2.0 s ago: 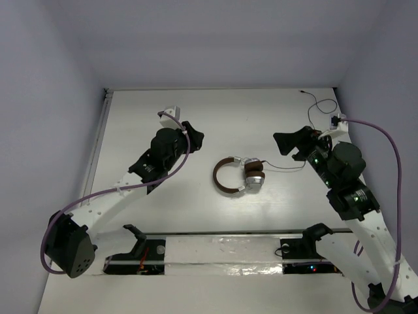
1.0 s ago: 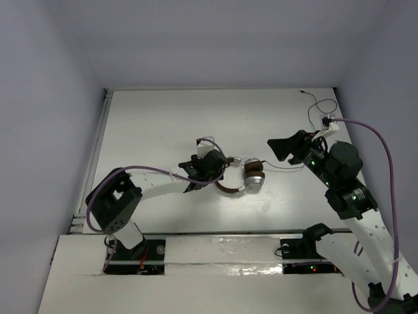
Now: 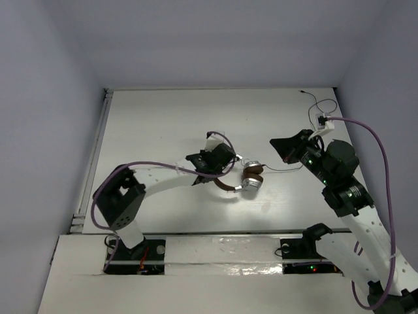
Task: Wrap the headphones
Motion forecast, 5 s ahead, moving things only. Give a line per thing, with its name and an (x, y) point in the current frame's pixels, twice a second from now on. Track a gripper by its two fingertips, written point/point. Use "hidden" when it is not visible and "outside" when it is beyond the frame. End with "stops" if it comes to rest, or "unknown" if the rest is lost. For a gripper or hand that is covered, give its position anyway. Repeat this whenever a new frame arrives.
brown and silver wired headphones: (238, 173) (206, 110) (205, 100) (203, 86) (198, 68) (190, 74) (181, 86) (178, 96) (194, 112) (209, 128) (219, 143)
robot's left gripper: (212, 167)/(214, 167) (172, 107)/(175, 107) (175, 90)/(178, 90) (177, 73)/(179, 74) (167, 53)/(170, 53) (178, 67)/(180, 67) (182, 112)/(182, 110) (171, 108)/(171, 106) (170, 120)/(171, 118) (188, 134)/(190, 134) (192, 141)/(194, 141)
robot's right gripper: (270, 140)/(270, 140) (251, 137)/(262, 130) (241, 138)/(251, 129) (235, 138)/(244, 131) (236, 140)/(240, 137) (234, 147)/(234, 147) (239, 151)/(239, 151) (210, 176)/(210, 176) (191, 185)/(191, 185) (215, 162)/(215, 162) (234, 142)/(234, 142)

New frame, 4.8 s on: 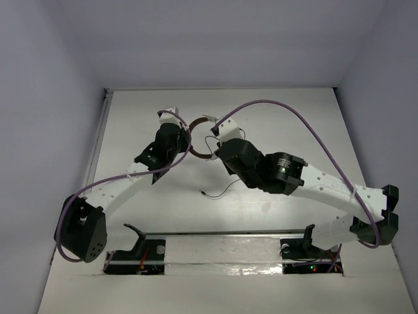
brown and silver wired headphones: (216, 137) (222, 152) (222, 153) (222, 153) (222, 151) (221, 140) (217, 126) (213, 114) (213, 111) (213, 111) (212, 105)
robot's left gripper: (188, 137)/(190, 137) (198, 148)/(200, 149) (201, 151)/(203, 151) (205, 143)/(206, 143) (205, 141)/(207, 141) (206, 132)/(207, 132) (200, 112)/(201, 112) (198, 106)/(200, 106) (197, 104)/(198, 103) stops
robot's right gripper: (227, 151)/(227, 151) (244, 131)/(244, 131) (260, 129)/(260, 129) (255, 130)/(255, 130) (242, 134)/(242, 134) (222, 146)/(225, 144) (212, 158)/(217, 153) (200, 166)/(205, 160) (201, 165)/(204, 163) (193, 166)/(200, 161) (195, 168)/(195, 168)

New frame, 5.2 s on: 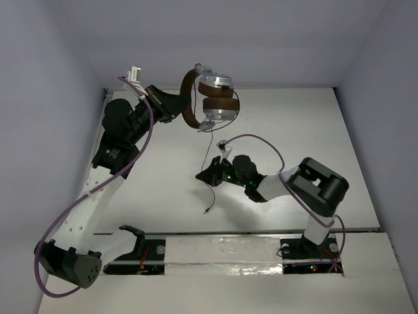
brown and silver wired headphones: (210, 99) (190, 102) (183, 110) (202, 126) (216, 144) (221, 153) (221, 154) (220, 155) (216, 159) (219, 157) (215, 145)
robot's left gripper: (188, 96)/(189, 96) (154, 101)/(156, 99) (151, 119)/(153, 117) (171, 130)/(173, 129) (189, 143)/(191, 143) (193, 149)/(195, 149) (199, 152)/(201, 153) (193, 143)/(195, 144) (192, 147)/(195, 148) (196, 144)/(198, 145) (192, 130)/(194, 131)
robot's right gripper: (195, 176)/(195, 176) (199, 194)/(199, 194) (211, 189)/(211, 189) (217, 177)/(217, 177) (229, 154)/(229, 154) (243, 130)/(243, 130) (250, 120)/(250, 120) (254, 118)/(254, 118) (255, 122)/(255, 122) (257, 125)/(257, 125) (245, 133)/(245, 133)

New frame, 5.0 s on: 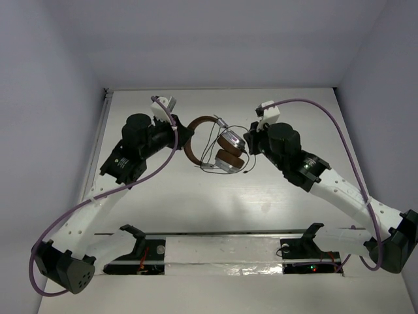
brown and silver wired headphones: (215, 145) (217, 140) (214, 133) (212, 131) (203, 129) (198, 130) (195, 122) (197, 124) (202, 125) (210, 131) (214, 135)
robot's left gripper: (192, 130)/(194, 131) (195, 132)/(197, 132) (189, 127)/(191, 127) (185, 125)/(187, 125) (177, 129)/(178, 128) (172, 132)/(174, 130) (171, 133)/(173, 132) (172, 134)/(173, 133) (175, 132)/(177, 131) (185, 135)/(188, 134) (190, 139)/(192, 138)
robot's right gripper: (245, 133)/(245, 133) (232, 139)/(232, 139) (223, 147)/(224, 146) (220, 153)/(220, 153) (214, 165)/(214, 165) (212, 169)/(212, 169) (206, 173)/(206, 173) (208, 167)/(208, 167) (219, 163)/(222, 161) (217, 154)/(223, 151) (213, 148)/(213, 148)

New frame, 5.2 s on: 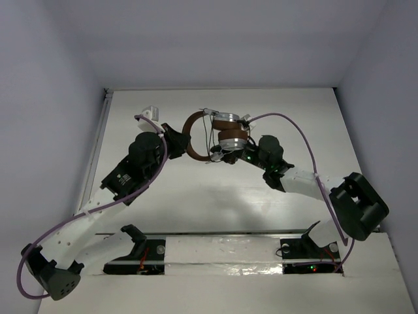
brown and silver wired headphones: (215, 135) (213, 130) (207, 125) (206, 127) (207, 127) (209, 125) (220, 136) (226, 153) (227, 159) (230, 150) (229, 144)
robot's left gripper: (187, 136)/(189, 135) (185, 131)/(187, 130) (176, 124)/(179, 123) (176, 131)/(178, 130) (182, 137)/(184, 136) (181, 131)/(183, 130) (191, 138)/(194, 137) (201, 155)/(203, 154) (203, 160)/(205, 160) (206, 147)/(208, 147) (204, 147)/(207, 146)
robot's right gripper: (210, 149)/(211, 148) (210, 156)/(210, 156) (215, 171)/(215, 171) (212, 171)/(212, 171) (204, 161)/(204, 161) (201, 163)/(201, 163) (214, 163)/(214, 163) (217, 152)/(220, 152) (218, 136)/(218, 136) (240, 127)/(240, 127) (253, 130)/(266, 132)

